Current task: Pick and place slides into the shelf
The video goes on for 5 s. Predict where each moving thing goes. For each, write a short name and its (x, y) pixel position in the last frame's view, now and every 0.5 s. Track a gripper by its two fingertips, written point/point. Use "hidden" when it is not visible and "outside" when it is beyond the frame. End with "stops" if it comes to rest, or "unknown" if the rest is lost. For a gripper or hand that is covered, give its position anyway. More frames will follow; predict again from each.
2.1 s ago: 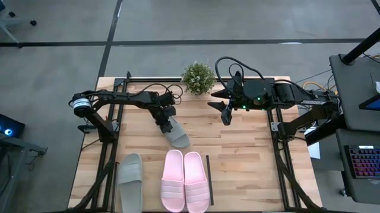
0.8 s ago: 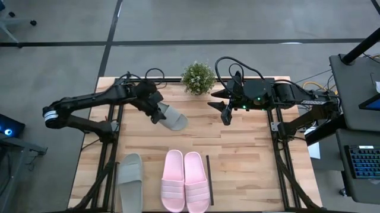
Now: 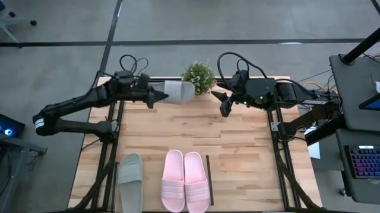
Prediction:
gray slide sandal: (171, 92) (170, 72) (169, 62) (172, 61) (173, 60) (174, 57) stops
robot's left gripper: (167, 93)/(167, 93) (164, 74)/(164, 74) (162, 65)/(162, 65) (167, 65)/(167, 65) stops
robot's right gripper: (211, 92)/(216, 85) (217, 77)/(224, 74) (208, 72)/(215, 66) (190, 82)/(197, 72) (186, 72)/(190, 63) (185, 66)/(190, 57) (183, 69)/(188, 61) (181, 71)/(186, 63) (179, 72)/(183, 65) (181, 67)/(181, 67) (184, 65)/(184, 65)

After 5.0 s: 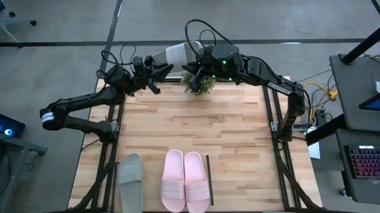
gray slide sandal: (176, 57) (178, 57) (181, 58) (179, 62) (178, 67) (168, 97) (163, 119) (161, 135) (160, 150) (158, 134) (156, 118)
robot's left gripper: (168, 62)/(168, 64) (168, 62)/(168, 64) (167, 60)/(168, 66) (154, 55)/(155, 62) (132, 65)/(133, 73) (113, 75)/(111, 82) (108, 78)/(107, 85) (111, 79)/(109, 85) (132, 94)/(129, 101) (129, 77)/(129, 86) (138, 81)/(138, 91)
robot's right gripper: (184, 65)/(184, 65) (186, 63)/(186, 63) (190, 62)/(190, 62) (193, 63)/(193, 63) (192, 72)/(192, 72) (185, 98)/(185, 98) (181, 118)/(181, 118) (176, 137)/(176, 137) (176, 138)/(176, 138) (172, 123)/(172, 123) (172, 110)/(172, 110)

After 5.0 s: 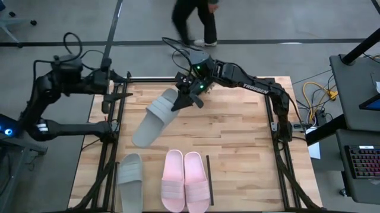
gray slide sandal: (156, 118) (156, 109) (157, 100) (156, 105) (155, 119) (155, 128) (155, 131) (156, 133) stops
robot's left gripper: (138, 81)/(138, 91) (141, 78)/(142, 88) (148, 77)/(149, 87) (150, 86)/(147, 95) (151, 93)/(147, 101) (156, 97)/(152, 103) (158, 102)/(154, 107) (160, 109)/(155, 114) (163, 107)/(159, 113) (162, 115)/(157, 121) (160, 118)/(160, 118)
robot's right gripper: (172, 110)/(172, 110) (172, 96)/(172, 96) (172, 88)/(172, 88) (173, 96)/(173, 96) (172, 114)/(172, 114) (172, 121)/(172, 121) (172, 124)/(172, 124) stops

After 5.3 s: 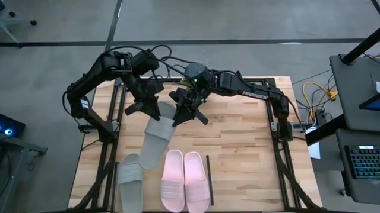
gray slide sandal: (157, 135) (158, 128) (157, 131) (150, 127) (147, 114) (145, 101) (137, 122) (141, 137) (143, 146) (149, 151) (150, 157)
robot's left gripper: (159, 119)/(159, 119) (157, 119)/(157, 119) (152, 119)/(152, 119) (144, 116)/(144, 116) (139, 84)/(139, 84) (134, 95)/(134, 95) (126, 117)/(126, 117) (131, 125)/(131, 125) (135, 131)/(135, 131) (141, 136)/(141, 136) (141, 142)/(141, 142)
robot's right gripper: (172, 124)/(172, 124) (171, 116)/(170, 115) (176, 109)/(174, 106) (184, 97)/(183, 94) (184, 95)/(183, 92) (183, 94)/(183, 91) (182, 89)/(182, 87) (182, 88)/(182, 86) (182, 86)/(182, 84) (182, 84)/(182, 82) (183, 80)/(184, 77)

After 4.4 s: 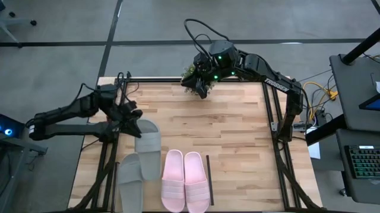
gray slide sandal: (148, 150) (149, 156) (152, 162) (154, 166) (157, 165) (161, 162) (162, 160) (154, 167) (152, 171) (151, 174) (152, 176)
robot's left gripper: (141, 135)/(141, 135) (142, 140)/(142, 140) (147, 143)/(147, 143) (151, 151)/(151, 151) (159, 145)/(159, 145) (155, 140)/(155, 140) (156, 142)/(156, 142) (148, 149)/(148, 149) (147, 151)/(147, 151) (149, 157)/(149, 157) (154, 157)/(154, 157)
robot's right gripper: (182, 84)/(182, 82) (182, 81)/(183, 78) (184, 77)/(184, 74) (184, 76)/(185, 73) (184, 76)/(185, 74) (185, 77)/(185, 74) (185, 77)/(186, 75) stops

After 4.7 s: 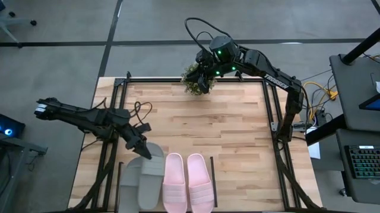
gray slide sandal: (151, 176) (153, 177) (156, 178) (157, 179) (157, 180) (158, 180) (157, 182) stops
robot's left gripper: (150, 157)/(150, 157) (156, 157)/(156, 157) (158, 160)/(158, 160) (159, 158)/(159, 158) (160, 160)/(160, 160) (160, 161)/(159, 161) (156, 165)/(153, 165) stops
robot's right gripper: (186, 80)/(187, 77) (186, 80)/(187, 77) (186, 80)/(187, 78) (186, 80)/(186, 78) (186, 80)/(186, 78) (186, 80)/(186, 78) (186, 80)/(186, 78) (186, 81)/(186, 78) (186, 82)/(186, 80) (185, 82)/(186, 80) (184, 89)/(184, 87)

